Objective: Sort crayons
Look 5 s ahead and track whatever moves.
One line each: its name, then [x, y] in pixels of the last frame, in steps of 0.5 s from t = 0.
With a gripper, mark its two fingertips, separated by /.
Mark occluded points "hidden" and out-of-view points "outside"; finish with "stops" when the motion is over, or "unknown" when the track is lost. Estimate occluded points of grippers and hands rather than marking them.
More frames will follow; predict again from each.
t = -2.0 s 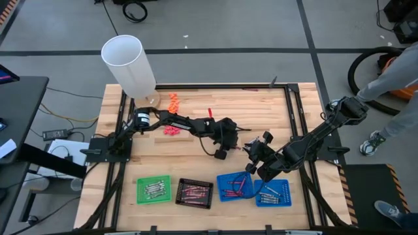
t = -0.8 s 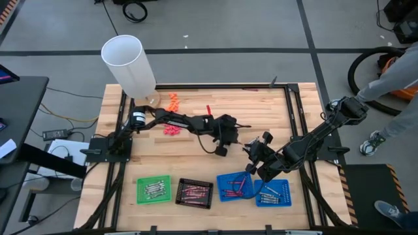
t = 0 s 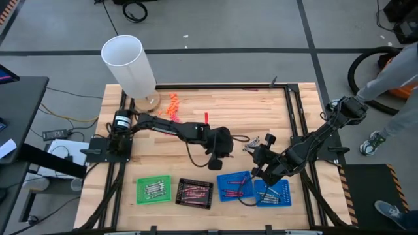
pink crayon: [227, 155] hidden hidden hidden [231, 176] stops
green crayon: hidden [223, 145] [223, 145] hidden hidden [223, 145] [223, 145] [223, 145] [223, 145] [221, 145] [209, 146]
robot's left gripper: [228, 155]/[228, 156] [235, 169]/[235, 170] [239, 175]/[239, 176] [239, 173]/[238, 180] [229, 147]/[228, 153] [224, 136]/[223, 142] [225, 138]/[224, 144] [223, 139]/[222, 146] [222, 143]/[221, 147] [218, 145]/[218, 145] [208, 143]/[208, 143]
robot's right gripper: [248, 151]/[250, 147] [247, 146]/[249, 143] [247, 147]/[249, 144] [246, 149]/[248, 146] [244, 156]/[245, 153] [245, 160]/[247, 156] [241, 156]/[243, 153] stops

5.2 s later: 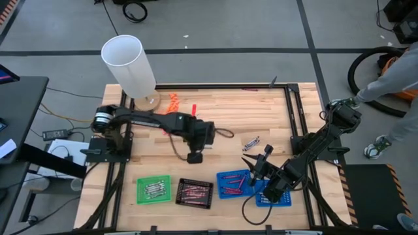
green crayon: [205, 146] hidden hidden hidden hidden hidden hidden hidden [155, 189] stops
robot's left gripper: [203, 147]/[203, 147] [186, 164]/[186, 164] [172, 176]/[172, 176] [162, 186]/[162, 186] [158, 188]/[158, 189] [157, 190]/[157, 190] [157, 186]/[156, 192] [168, 170]/[167, 176] [181, 155]/[180, 161] [199, 154]/[198, 159] [198, 156]/[197, 161]
robot's right gripper: [242, 157]/[244, 154] [242, 158]/[243, 154] [241, 158]/[243, 155] [241, 159]/[242, 156] [241, 159]/[242, 156] [241, 160]/[242, 156] [241, 160]/[242, 156] [240, 161]/[242, 158] [240, 165]/[241, 161] [243, 158]/[244, 155] [249, 147]/[250, 143]

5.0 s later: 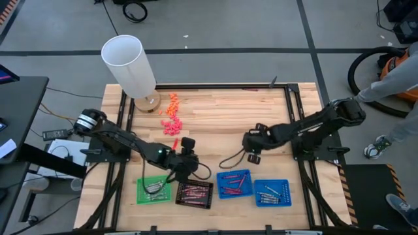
blue crayon: hidden hidden hidden [251, 142] [251, 142] [251, 142] [251, 142] [251, 144] [249, 154] [248, 163] [255, 173]
robot's left gripper: [198, 156]/[197, 161] [191, 148]/[191, 154] [192, 148]/[192, 154] [193, 148]/[193, 154] [193, 148]/[193, 154] [193, 148]/[192, 154] [188, 154]/[187, 161] [187, 155]/[187, 162] [188, 149]/[188, 157] stops
robot's right gripper: [249, 147]/[250, 143] [252, 139]/[254, 133] [259, 137]/[258, 131] [260, 138]/[259, 132] [257, 136]/[256, 130] [254, 139]/[253, 133] [253, 139]/[252, 136] [252, 137]/[251, 136] [247, 142]/[247, 140] [251, 161]/[251, 160] [264, 183]/[264, 181]

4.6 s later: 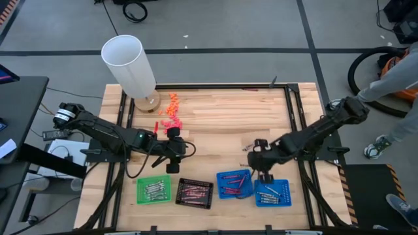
blue crayon: [248, 165] [257, 175] [266, 184] [270, 189] stops
robot's right gripper: [254, 166]/[253, 164] [266, 186]/[266, 184] [276, 192]/[276, 190] [279, 192]/[279, 187] [271, 185]/[271, 181] [259, 172]/[259, 168] [254, 162]/[254, 159] [251, 155]/[251, 150] [250, 151]/[250, 145] stops

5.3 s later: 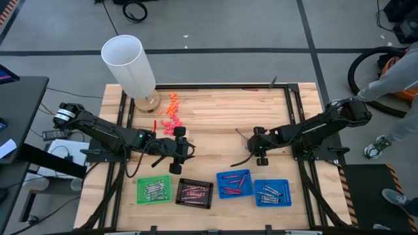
blue crayon: [252, 147] [252, 148] [253, 154] [254, 159] [268, 187] [268, 190] stops
blue crayon: [242, 134] [245, 132] [247, 129] [250, 127] stops
robot's left gripper: [196, 147]/[195, 156] [196, 147]/[195, 156] [196, 147]/[195, 156] [197, 147]/[196, 156] [200, 146]/[200, 155] [215, 144]/[216, 154] [217, 149]/[216, 159] [219, 154]/[217, 164] [220, 154]/[218, 163] [217, 147]/[217, 156] [217, 141]/[216, 150]
robot's right gripper: [252, 153]/[251, 147] [253, 154]/[253, 150] [254, 153]/[254, 152] [254, 161]/[254, 159] [268, 186]/[267, 185] [274, 194]/[274, 191] [270, 189]/[271, 186] [260, 174]/[261, 170] [254, 157]/[255, 152] [252, 143]/[253, 138] [250, 131]/[252, 126]

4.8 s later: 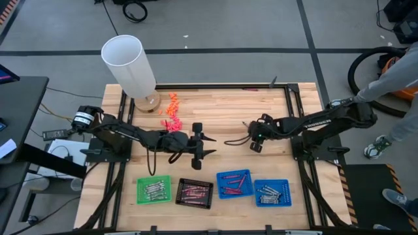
blue crayon: [250, 127] [250, 127] hidden hidden [253, 136] [253, 145] [256, 164] [261, 178] [267, 186] [269, 191] [268, 193]
robot's right gripper: [251, 135]/[253, 131] [247, 127]/[250, 122] [248, 130]/[250, 126] [249, 132]/[250, 131] [253, 135]/[254, 134] [253, 145]/[253, 144] [255, 166]/[256, 165] [265, 182]/[265, 181] [274, 188]/[274, 187] [276, 190]/[277, 187] [263, 172]/[264, 169]

